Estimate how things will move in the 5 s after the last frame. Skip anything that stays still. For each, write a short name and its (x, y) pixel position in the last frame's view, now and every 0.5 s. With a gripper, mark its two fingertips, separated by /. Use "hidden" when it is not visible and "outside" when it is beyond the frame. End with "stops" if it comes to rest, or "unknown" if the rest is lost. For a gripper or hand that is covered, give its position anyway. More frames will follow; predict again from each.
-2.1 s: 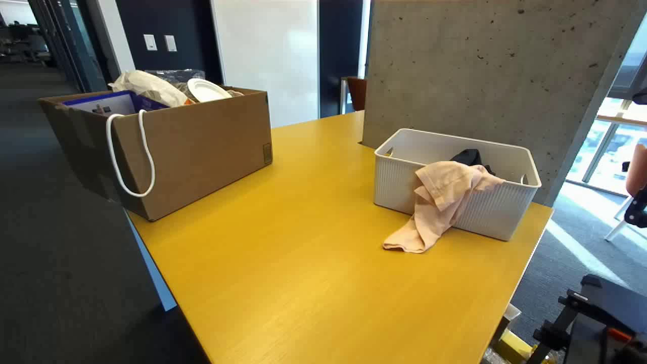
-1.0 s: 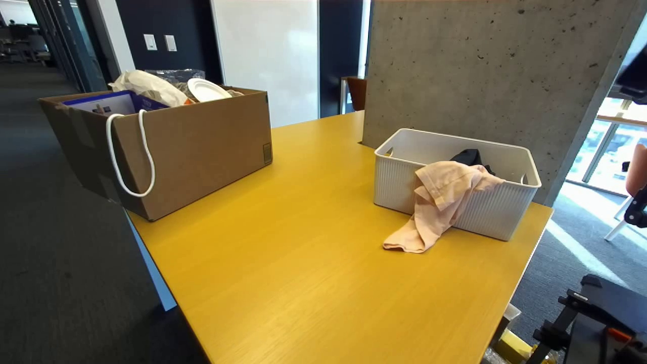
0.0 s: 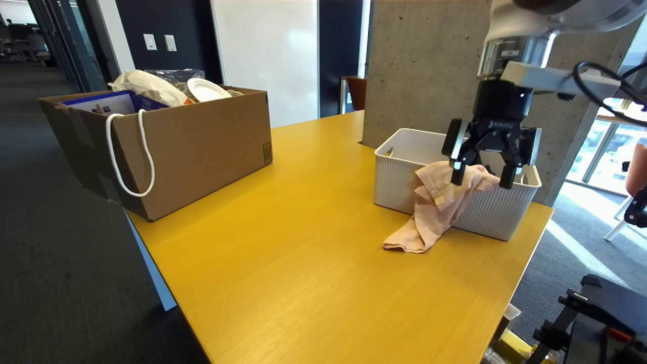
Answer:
peach T-shirt: (441, 202) (441, 202) (441, 202) (441, 202) (441, 202) (441, 202) (443, 203) (444, 203) (431, 212) (422, 214) (421, 219)
gripper: (504, 188)/(459, 185) (465, 202)/(424, 197) (437, 214)/(398, 210) (426, 229)/(388, 225) (426, 236)/(389, 232) (437, 249)/(399, 244) (438, 242)/(415, 239) (416, 245)/(414, 245) (390, 263)/(387, 263) (373, 266)/(370, 266) (367, 276)/(364, 277)

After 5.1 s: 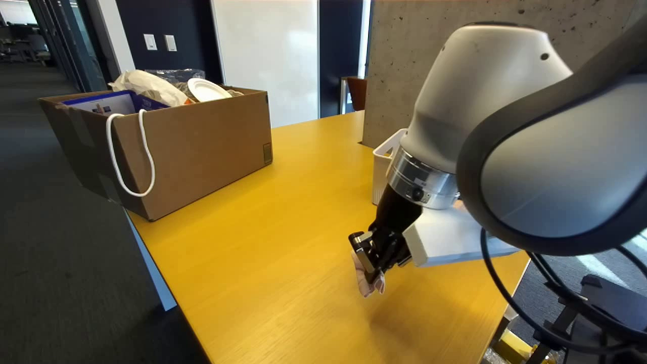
peach T-shirt: (422, 220) (439, 184) (457, 147) (472, 113) (479, 86) (429, 135) (398, 182) (422, 190) (414, 199) (404, 218) (424, 244)
gripper: (373, 278)/(369, 278) (411, 226)/(407, 226) (456, 146)/(452, 146) (508, 37)/(504, 37) outside outside outside (462, 29)/(458, 28) (456, 32)/(453, 31) outside (489, 88)/(488, 87)

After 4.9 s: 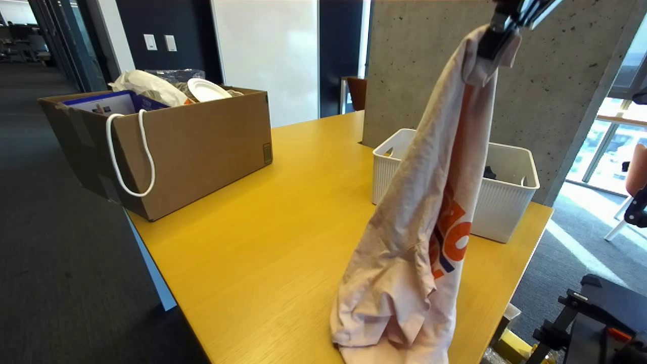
peach T-shirt: (422, 231) (425, 274) (417, 299) stops
gripper: (487, 59)/(485, 58) (485, 134)/(474, 133) (478, 160)/(453, 167) (496, 202)/(482, 225) (485, 225)/(487, 264) (467, 242)/(476, 285) (459, 241)/(471, 286) (422, 242)/(440, 285) (395, 264)/(420, 308) (403, 291)/(433, 338) (411, 285)/(436, 334)

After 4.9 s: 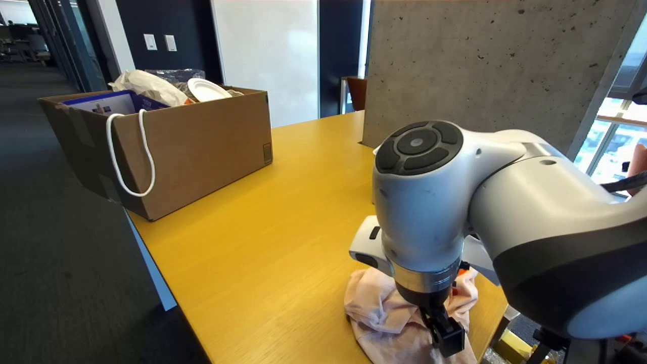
peach T-shirt: (417, 299) (417, 299) (417, 299) (416, 296) (415, 285) (412, 278) (406, 278) (405, 285) stops
gripper: (409, 291)/(437, 340) (416, 275)/(435, 315) (422, 288)/(428, 303) (427, 276)/(428, 278) (415, 203)/(415, 204) (390, 166)/(391, 167) (383, 170)/(383, 171) (370, 168)/(376, 181) (373, 179)/(379, 212) (403, 195)/(398, 230) (410, 217)/(399, 250)

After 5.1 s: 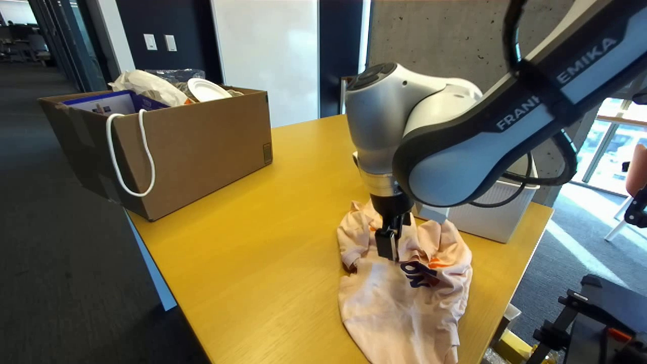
peach T-shirt: (405, 285) (405, 285) (405, 285) (405, 285) (405, 285) (405, 283) (402, 284) (390, 287) (371, 291) stops
gripper: (405, 225)/(394, 257) (401, 236)/(387, 267) (420, 240)/(401, 272) (433, 225)/(411, 254) (422, 232)/(401, 259) (412, 243)/(400, 258) (406, 250)/(404, 252) (382, 252)/(380, 254) (353, 255)/(351, 257) (369, 251)/(358, 272) (378, 235)/(368, 274)

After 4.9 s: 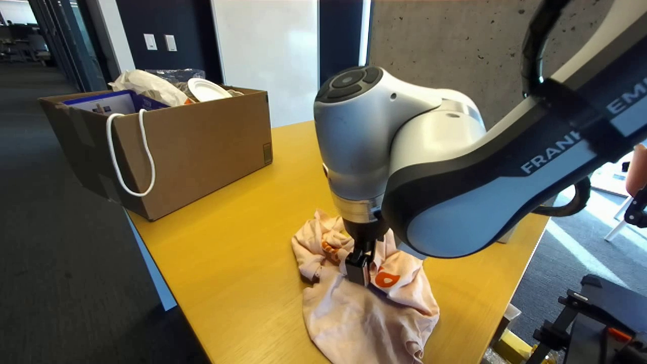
gripper: (377, 240)/(365, 277) (381, 236)/(384, 275) (388, 241)/(409, 276) (391, 240)/(412, 273) (373, 243)/(397, 275) (359, 241)/(386, 271) (357, 242)/(385, 271) (361, 257)/(378, 274) (367, 266)/(370, 268) (367, 251)/(369, 253) (366, 240)/(372, 249)

